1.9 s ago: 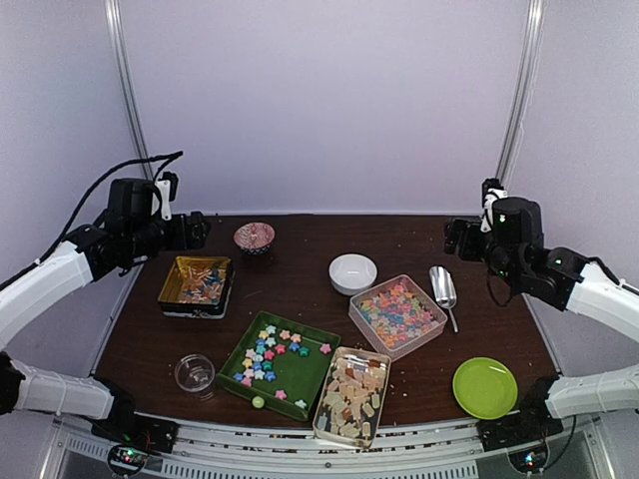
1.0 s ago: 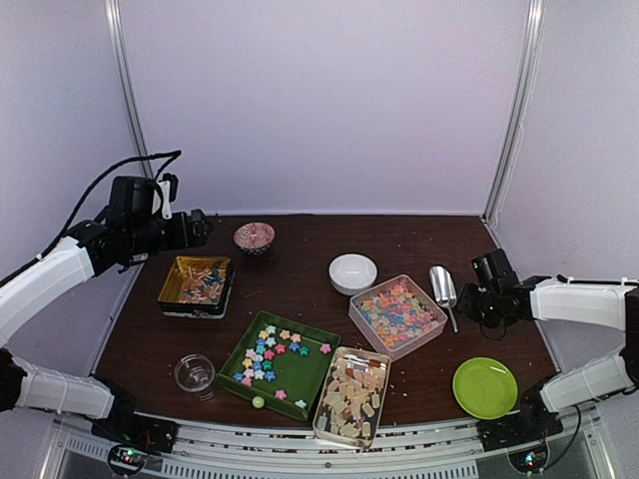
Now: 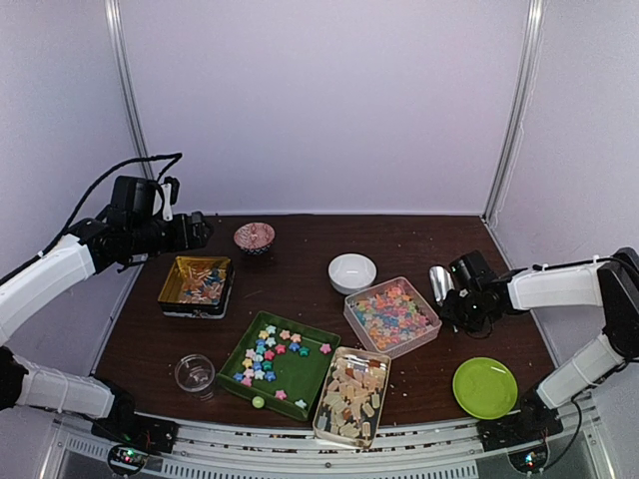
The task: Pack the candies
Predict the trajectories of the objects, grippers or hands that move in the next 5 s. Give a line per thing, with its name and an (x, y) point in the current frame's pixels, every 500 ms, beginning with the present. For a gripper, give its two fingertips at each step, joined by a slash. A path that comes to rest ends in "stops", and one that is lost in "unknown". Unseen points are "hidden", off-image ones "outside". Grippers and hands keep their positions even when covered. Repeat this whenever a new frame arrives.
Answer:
metal scoop: (444, 292) (441, 292) (445, 292) (445, 292) (449, 292) (447, 247) (394, 232) (357, 251) (352, 256) stops
robot's left gripper: (180, 236)/(212, 229) (181, 234)/(213, 227) (182, 235)/(214, 228) (183, 235)/(214, 229) (183, 236)/(215, 229) (181, 237)/(213, 231) (172, 218)/(203, 210) (256, 217)/(284, 221) (298, 235)/(315, 240) (315, 246)/(323, 249) (321, 247)/(325, 249)
robot's right gripper: (441, 314)/(457, 320) (439, 317)/(450, 322) (438, 319)/(449, 323) (441, 322)/(449, 324) (444, 323)/(446, 323) (451, 290)/(454, 291) (409, 263)/(412, 261) (393, 290)/(396, 287) (398, 284)/(400, 280) (393, 284)/(395, 280) (391, 283)/(393, 279)

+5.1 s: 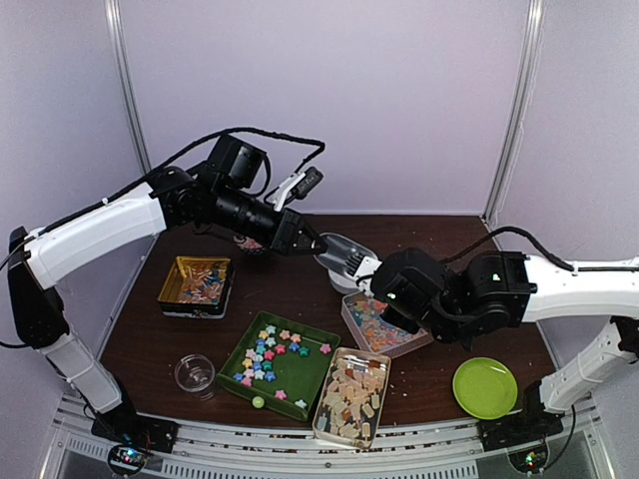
metal scoop: (348, 259) (348, 259) (335, 229) (300, 214) (283, 207) (273, 202) (276, 206) (289, 217) (294, 222) stops
robot's left gripper: (321, 248)/(325, 250) (324, 250)/(324, 250) (315, 232)/(316, 232) (266, 212)/(266, 212) (246, 212)/(247, 212) (238, 211)/(239, 211) (242, 214)/(243, 214) (255, 225)/(255, 225) (259, 228)/(259, 228) stops
robot's right gripper: (391, 284)/(393, 280) (390, 283)/(392, 280) (365, 288)/(398, 249) (379, 198)/(405, 201) (330, 206)/(340, 214) (320, 179)/(325, 185) (320, 195)/(326, 197) (335, 216)/(339, 215) (337, 207)/(338, 206) (331, 208)/(333, 207) (326, 212)/(328, 211)

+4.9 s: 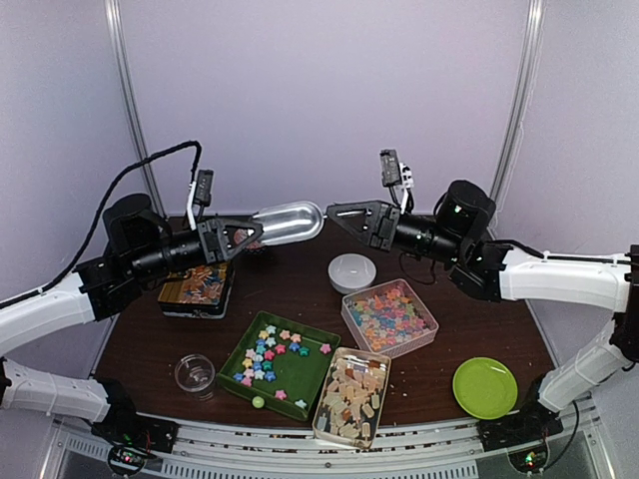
metal scoop: (295, 222) (295, 221) (294, 219) (296, 219) (333, 232) (349, 257) (363, 277) (367, 273) (373, 273) stops
green tray of star candies: (279, 365) (279, 365) (279, 365) (279, 365) (279, 365) (279, 365) (279, 365) (280, 362) (288, 344) (289, 331) (287, 325)
robot's left gripper: (261, 228)/(261, 228) (261, 227)/(262, 227) (260, 226)/(260, 226) (256, 230)/(264, 225) (190, 242)/(217, 237) (202, 308)/(231, 312) (237, 328)/(250, 330) (258, 322)/(258, 322) (269, 302)/(269, 302) (271, 280)/(271, 280) (268, 280)/(279, 286)
robot's right gripper: (327, 211)/(329, 211) (325, 214)/(327, 214) (330, 205)/(330, 205) (332, 206)/(332, 207) (368, 222)/(369, 222) (384, 258)/(386, 258) (384, 268)/(387, 268) (392, 265)/(395, 264) (397, 266)/(399, 265) stops

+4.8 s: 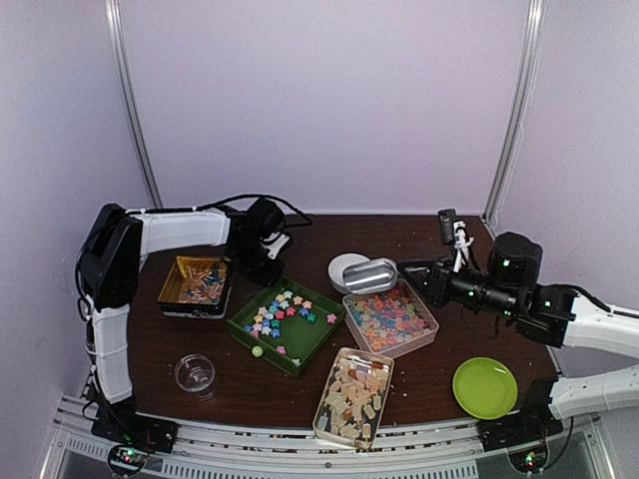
metal scoop: (376, 274) (375, 274) (373, 274) (373, 274) (373, 275) (375, 276) (377, 273) (377, 273) (370, 273) (342, 272) (314, 282)
green tray of star candies: (287, 325) (287, 325) (287, 325) (287, 325) (287, 325) (290, 328) (292, 332) (284, 315) (286, 301) (293, 297) (282, 303)
robot's left gripper: (271, 284)/(275, 285) (233, 277)/(268, 284) (218, 314)/(254, 297) (232, 329)/(252, 317) (240, 336)/(251, 330) (244, 336)/(249, 333) (243, 333)/(244, 332) (230, 317)/(231, 316) (238, 303)/(239, 302) (252, 297)/(253, 296) (233, 303)/(234, 302)
robot's right gripper: (400, 266)/(402, 265) (402, 264)/(405, 263) (396, 265)/(398, 264) (395, 266)/(398, 265) (397, 268)/(399, 267) (398, 267)/(401, 266) (400, 266)/(402, 265) (404, 263)/(406, 262) (396, 267)/(398, 266) (368, 259)/(370, 258) (323, 266)/(326, 266)

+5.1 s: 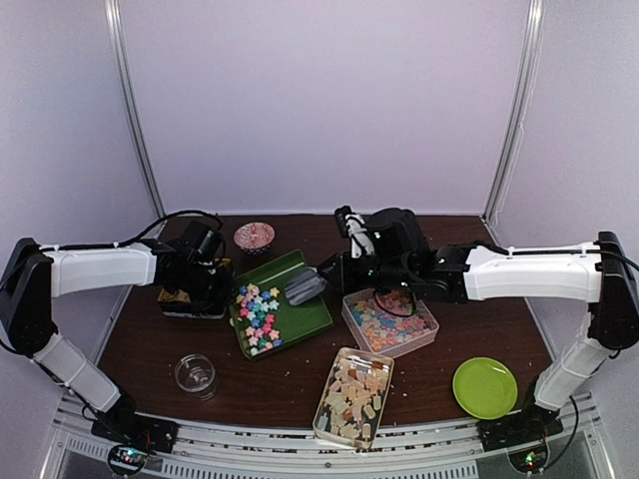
metal scoop: (310, 283) (301, 286) (295, 302) (298, 291) (304, 285) (313, 298) (316, 312) (303, 319) (286, 323) (276, 327) (278, 322)
robot's left gripper: (232, 301)/(233, 301) (235, 299)/(236, 298) (237, 298)/(238, 297) (234, 294)/(235, 294) (229, 285)/(230, 285) (240, 284)/(241, 283) (232, 292)/(233, 292) (223, 293)/(224, 293) (225, 288)/(227, 288) (231, 290)/(232, 290) (232, 294)/(233, 293)
robot's right gripper: (320, 269)/(324, 268) (308, 269)/(312, 268) (302, 287)/(305, 286) (314, 273)/(318, 272) (313, 268)/(316, 267) (323, 286)/(326, 286) (328, 301)/(331, 301) (311, 308)/(314, 308) (295, 313)/(298, 314) (292, 318)/(294, 320) (304, 317)/(305, 319)

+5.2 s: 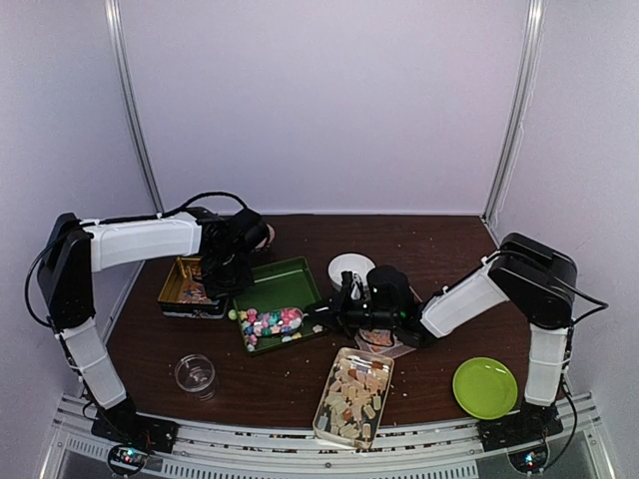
metal scoop: (282, 318) (289, 309) (295, 303) (298, 303) (299, 304) (299, 305) (299, 306) (301, 307) (303, 308) (305, 307) (310, 309)
clear plastic jar: (196, 376) (196, 376) (196, 376) (196, 376) (196, 376) (196, 376) (195, 376) (194, 376) (202, 371) (220, 361) (246, 369)
robot's left gripper: (231, 294)/(233, 294) (231, 296)/(232, 295) (236, 296)/(238, 296) (227, 296)/(258, 288) (179, 314)/(215, 299) (155, 365)/(183, 354) (163, 366)/(186, 356) (162, 372)/(184, 364) (185, 373)/(186, 372) (201, 362)/(202, 362) (231, 363)/(232, 363)
robot's right gripper: (307, 311)/(308, 313) (313, 296)/(314, 298) (322, 296)/(322, 299) (324, 295)/(325, 297) (326, 294)/(327, 296) (326, 295)/(327, 297) (327, 296)/(327, 298) (327, 295)/(328, 297) (329, 297)/(330, 300) (332, 295)/(333, 297) (339, 300)/(340, 302)

